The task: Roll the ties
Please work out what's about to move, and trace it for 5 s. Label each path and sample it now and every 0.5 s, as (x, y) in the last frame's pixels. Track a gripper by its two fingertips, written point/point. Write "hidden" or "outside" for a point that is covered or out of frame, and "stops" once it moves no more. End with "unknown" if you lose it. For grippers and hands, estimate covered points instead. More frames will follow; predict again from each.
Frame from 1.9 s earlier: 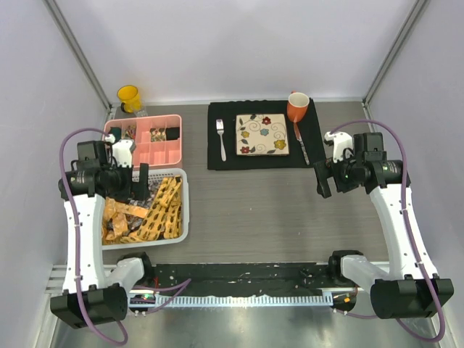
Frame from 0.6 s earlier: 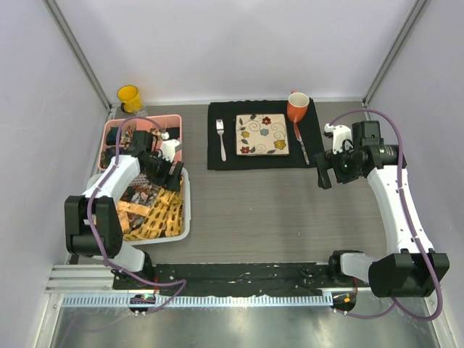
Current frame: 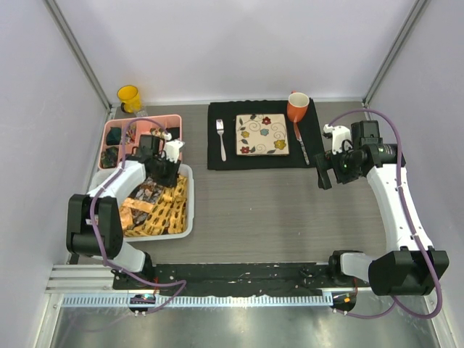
yellow patterned tie: (165, 210) (165, 203) (165, 192) (176, 163) (213, 141) (220, 139) (264, 173) (290, 197) (294, 202) stops
robot's left gripper: (173, 183)/(177, 184) (171, 175)/(171, 175) (169, 159)/(169, 160) (175, 127)/(176, 128) (227, 118)/(227, 119) (217, 111)/(218, 111) (271, 146)/(272, 146) (233, 142)/(253, 157) (235, 159)/(246, 170) (238, 166)/(249, 174) (240, 177)/(241, 178)
robot's right gripper: (320, 185)/(345, 176) (320, 186)/(345, 178) (318, 187)/(342, 178) (318, 183)/(341, 174) (318, 175)/(342, 166) (318, 174)/(341, 167) (330, 173)/(351, 169) (336, 184)/(353, 179) (300, 214)/(302, 210) (285, 226)/(285, 224) (302, 230)/(302, 229)

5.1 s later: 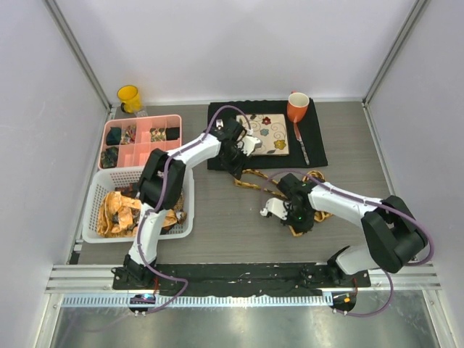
yellow patterned tie: (296, 200) (286, 192) (284, 192) (283, 191) (288, 191) (294, 192) (299, 193) (297, 193) (298, 193) (305, 193) (305, 193)
robot's left gripper: (239, 177)/(239, 178) (209, 177)/(209, 178) (204, 174)/(204, 174) (204, 173)/(204, 173) (203, 171)/(203, 172) (200, 179)/(200, 180) (202, 184)/(202, 187) (211, 173)/(215, 190) (216, 173)/(221, 188) (212, 176)/(218, 192) (205, 161)/(221, 179)
robot's right gripper: (305, 230)/(305, 230) (353, 232)/(353, 232) (327, 212)/(327, 211) (315, 231)/(315, 231) (354, 230)/(354, 230) (382, 221)/(383, 221) (396, 200)/(396, 200) (386, 188)/(388, 187) (369, 207)/(370, 207) (380, 189)/(385, 188) (328, 197)/(334, 193)

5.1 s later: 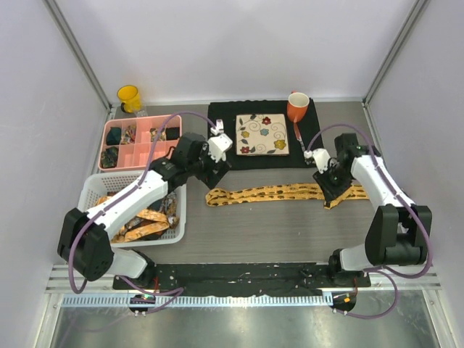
robot's left gripper: (203, 158)/(221, 177) (195, 146)/(218, 158) (195, 149)/(218, 162) (209, 163)/(222, 180) (224, 177)/(232, 193) (233, 182)/(240, 202) (251, 188)/(254, 206) (249, 190)/(250, 209) (231, 153)/(242, 181) (215, 163)/(228, 189) (209, 183)/(216, 199)
robot's right gripper: (327, 200)/(332, 196) (322, 209)/(327, 206) (327, 207)/(327, 207) (372, 184)/(375, 183) (383, 180)/(389, 179) (349, 189)/(359, 188) (337, 178)/(353, 167) (332, 174)/(343, 159) (316, 200)/(318, 179) (315, 203)/(314, 183) (316, 204)/(316, 194)

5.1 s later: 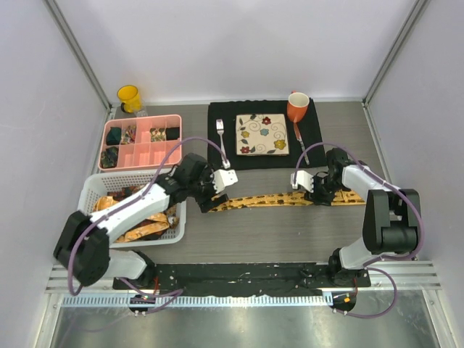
yellow patterned tie: (306, 199) (306, 199) (306, 199) (306, 199) (306, 199) (307, 199) (309, 199) (309, 199) (310, 199) (311, 199) (315, 198)
robot's left gripper: (212, 185)/(219, 205) (230, 188)/(232, 209) (229, 201)/(228, 211) (229, 190)/(227, 209) (222, 154)/(231, 181) (211, 179)/(217, 204) (201, 187)/(204, 208) (205, 190)/(206, 209) (206, 196)/(206, 209) (211, 201)/(211, 208) (227, 194)/(227, 201)
robot's right gripper: (316, 204)/(316, 194) (316, 204)/(316, 194) (316, 204)/(316, 193) (318, 212)/(318, 193) (315, 160)/(329, 136) (275, 161)/(289, 155) (244, 187)/(245, 187) (235, 197)/(235, 197) (232, 206)/(232, 206) (232, 204)/(232, 204) (234, 202)/(235, 202)

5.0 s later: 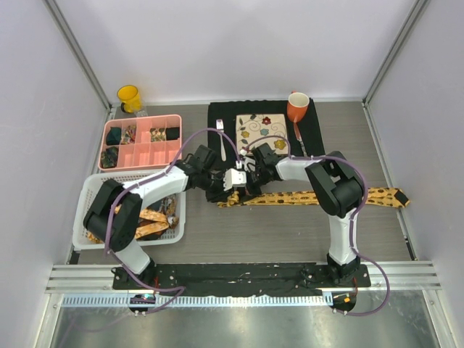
robot's left gripper: (227, 194)/(227, 201) (229, 194)/(229, 200) (232, 197)/(232, 203) (232, 195)/(233, 200) (234, 187)/(235, 204) (237, 195)/(237, 205) (223, 186)/(224, 201) (230, 189)/(230, 208) (234, 194)/(234, 206) (222, 190)/(222, 202) (231, 193)/(231, 200)
robot's right gripper: (234, 202)/(235, 202) (242, 193)/(247, 194) (240, 197)/(245, 199) (240, 198)/(241, 198) (242, 199)/(242, 199) stops

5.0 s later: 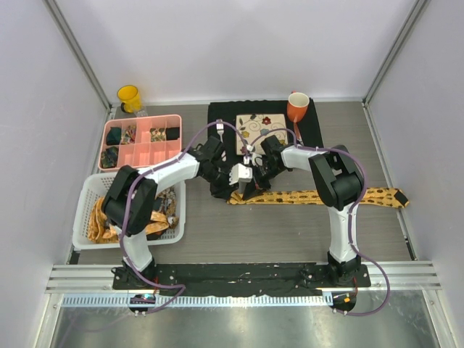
robot's left gripper: (231, 193)/(231, 200) (242, 195)/(242, 202) (242, 194)/(242, 199) (242, 194)/(242, 200) (241, 194)/(241, 201) (241, 195)/(241, 201) (241, 195)/(241, 201) (241, 195)/(241, 201) (240, 193)/(240, 205) (239, 191)/(238, 209) (237, 193)/(235, 209)

